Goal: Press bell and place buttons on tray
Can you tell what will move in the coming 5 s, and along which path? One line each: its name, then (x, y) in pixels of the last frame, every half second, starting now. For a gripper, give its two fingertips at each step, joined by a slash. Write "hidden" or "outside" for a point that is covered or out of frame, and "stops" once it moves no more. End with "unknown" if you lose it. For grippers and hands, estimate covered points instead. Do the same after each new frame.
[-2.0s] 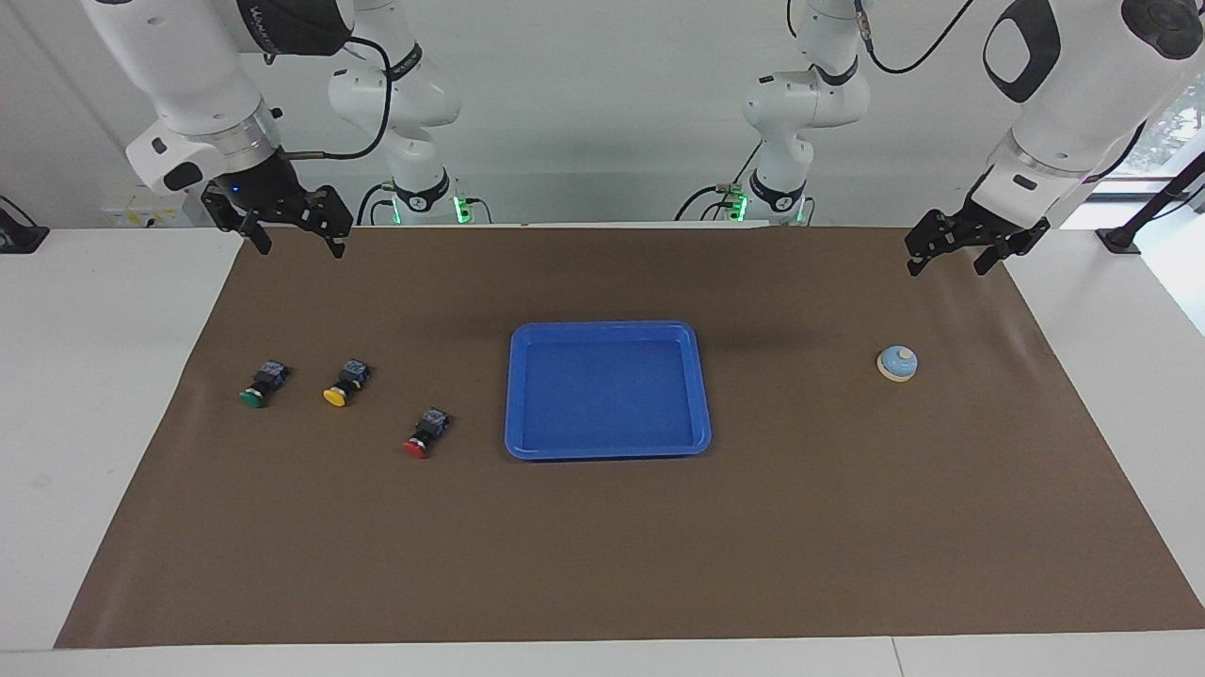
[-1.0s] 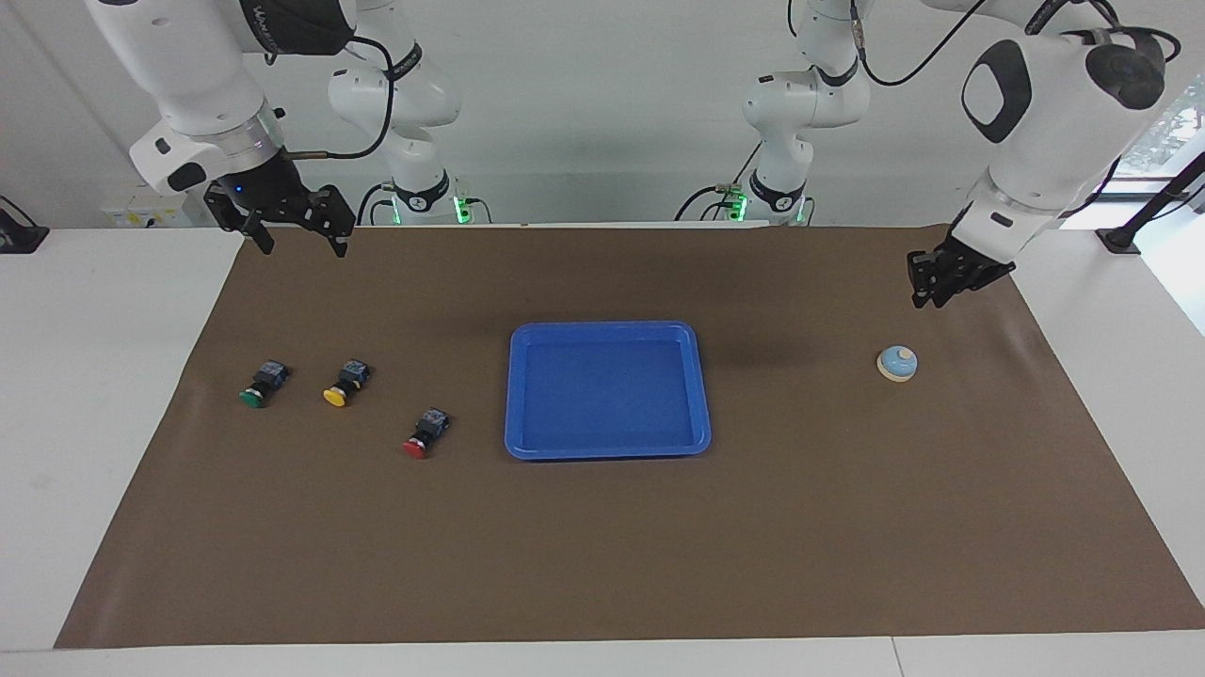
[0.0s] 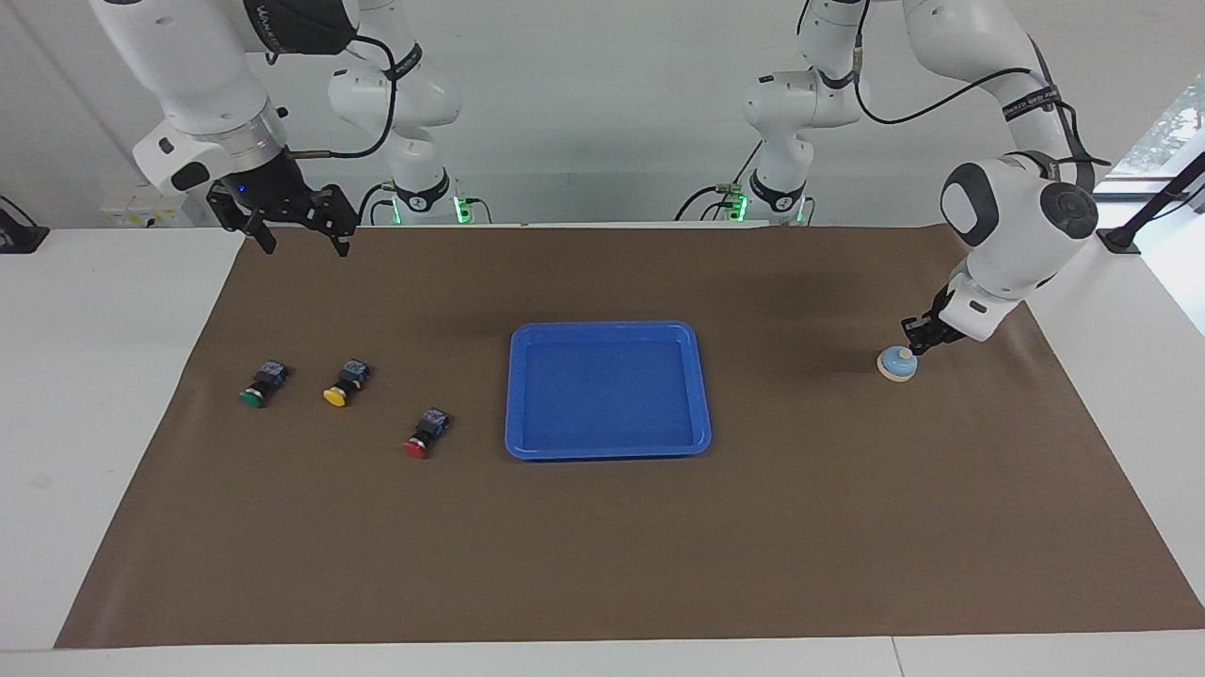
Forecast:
red push button: (427, 433) (427, 433) (427, 433) (427, 433) (427, 433) (427, 433) (426, 433) (428, 435) (431, 435) (468, 416) (544, 384)
robot's left gripper: (918, 350)/(919, 350) (912, 353)/(913, 353) (907, 356)/(908, 356) (942, 321)/(946, 321) (926, 275)/(974, 274) (917, 265)/(977, 264) (897, 256)/(959, 258) stops
robot's right gripper: (273, 247)/(341, 250) (274, 247)/(342, 250) (274, 247)/(342, 250) (275, 261)/(344, 263) (355, 349)/(416, 357) (403, 429)/(455, 443) (405, 440)/(454, 455) (409, 432)/(456, 448) (421, 433)/(448, 442) (438, 419)/(461, 425) (544, 383)/(568, 384)

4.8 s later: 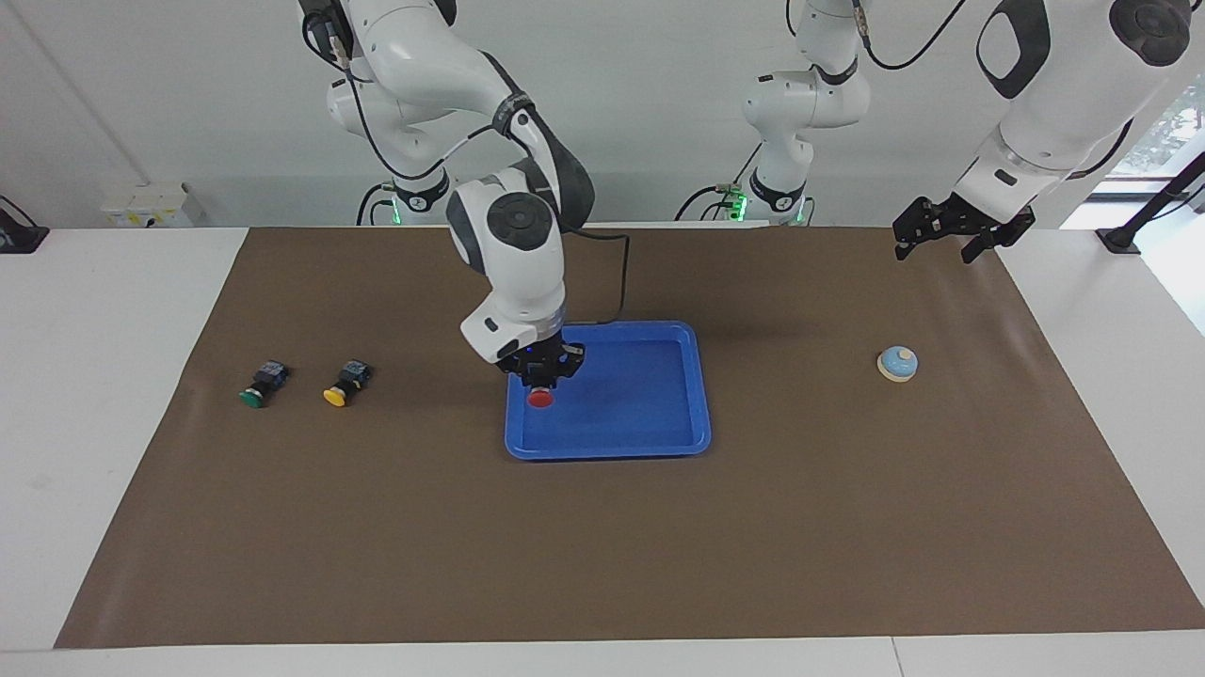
yellow push button: (346, 384) (346, 384) (346, 384) (346, 384) (346, 384) (362, 379) (381, 373) (404, 366) (570, 358) (605, 388) (606, 382)
robot's right gripper: (524, 383)/(549, 385) (543, 392)/(566, 393) (524, 383)/(570, 389) (368, 366)/(420, 384) (318, 389)/(365, 404) (329, 382)/(374, 394) (345, 388)/(364, 393) (402, 367)/(425, 371) (582, 363)/(605, 365) (594, 392)/(615, 393) (564, 372)/(613, 378)

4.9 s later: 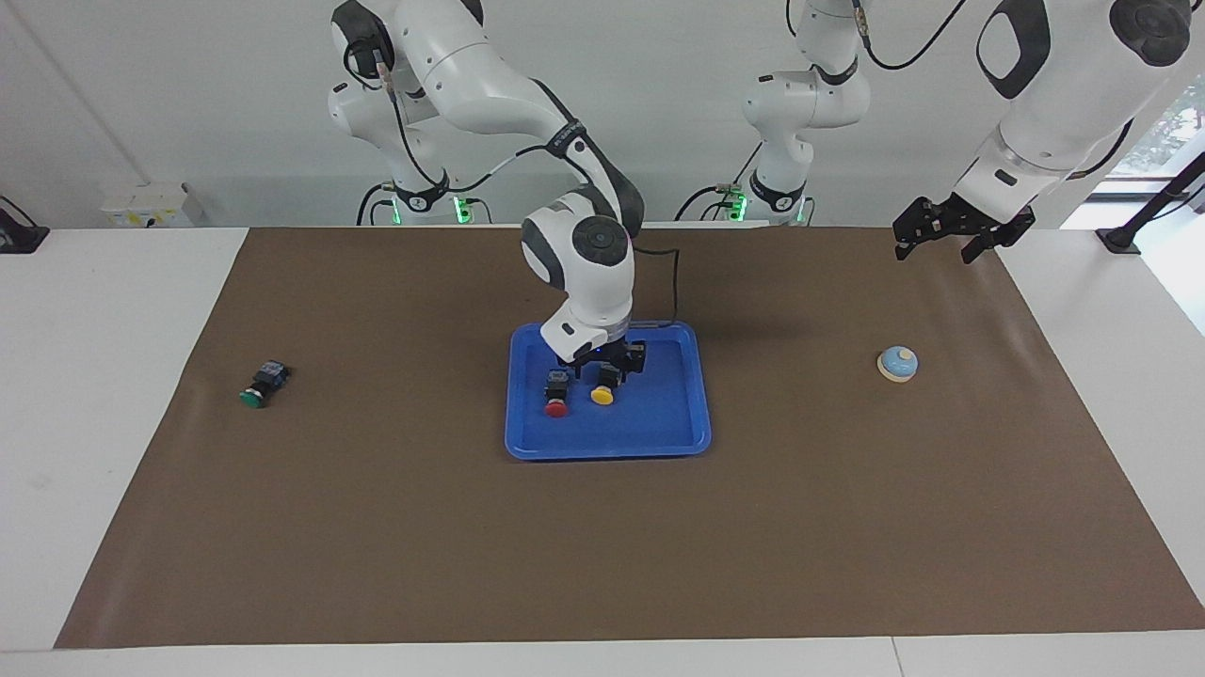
green push button: (264, 384) (264, 384) (264, 384) (264, 384) (264, 384) (277, 384) (337, 381) (525, 349) (643, 376) (654, 386) (657, 391)
robot's right gripper: (578, 375)/(620, 379) (429, 360)/(483, 377) (254, 378)/(307, 389) (241, 379)/(289, 388) (244, 373)/(289, 383) (262, 380)/(282, 384) (330, 371)/(353, 375) (515, 340)/(539, 343) (637, 373)/(659, 374) (645, 384)/(666, 385) (615, 369)/(667, 377)

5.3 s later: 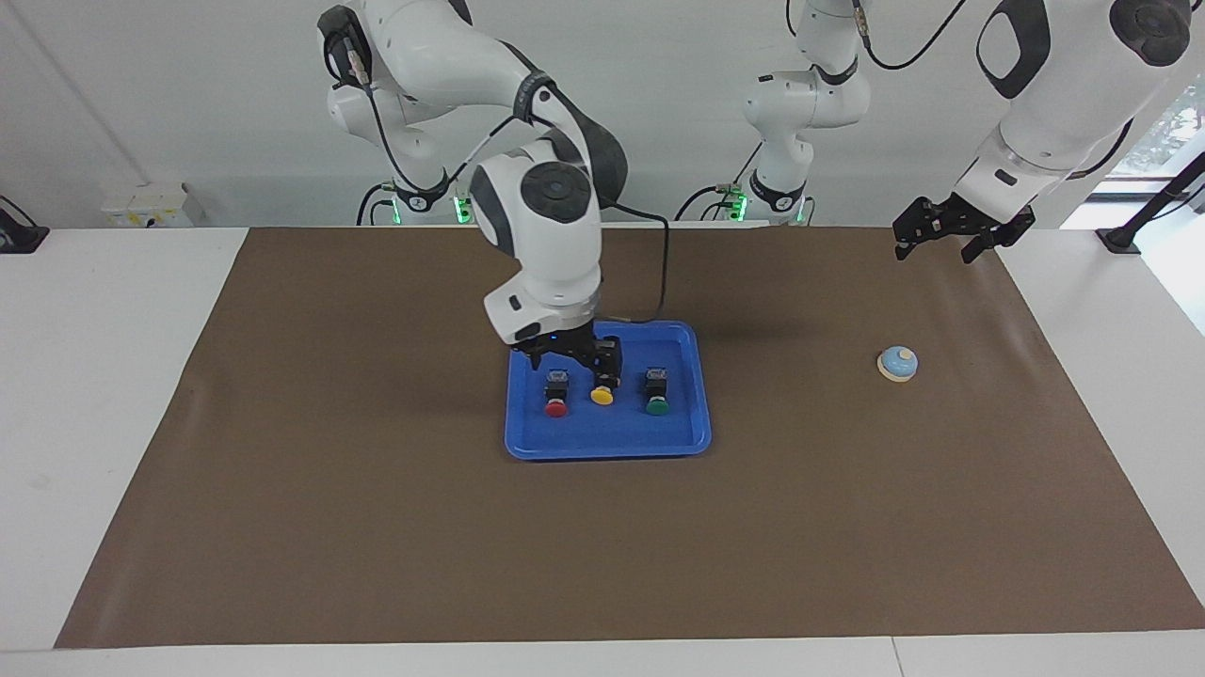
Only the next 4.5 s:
robot's left gripper: (903, 254)/(965, 255) (903, 254)/(965, 255) (904, 254)/(966, 256) (922, 272)/(963, 271) (946, 320)/(946, 320) (915, 358)/(915, 358) (913, 354)/(914, 354) (916, 282)/(958, 281) (904, 268)/(966, 269) (901, 278)/(962, 280)
robot's right gripper: (546, 367)/(602, 382) (365, 333)/(431, 343) (295, 288)/(365, 291) (293, 252)/(360, 255) (288, 256)/(353, 258) stops

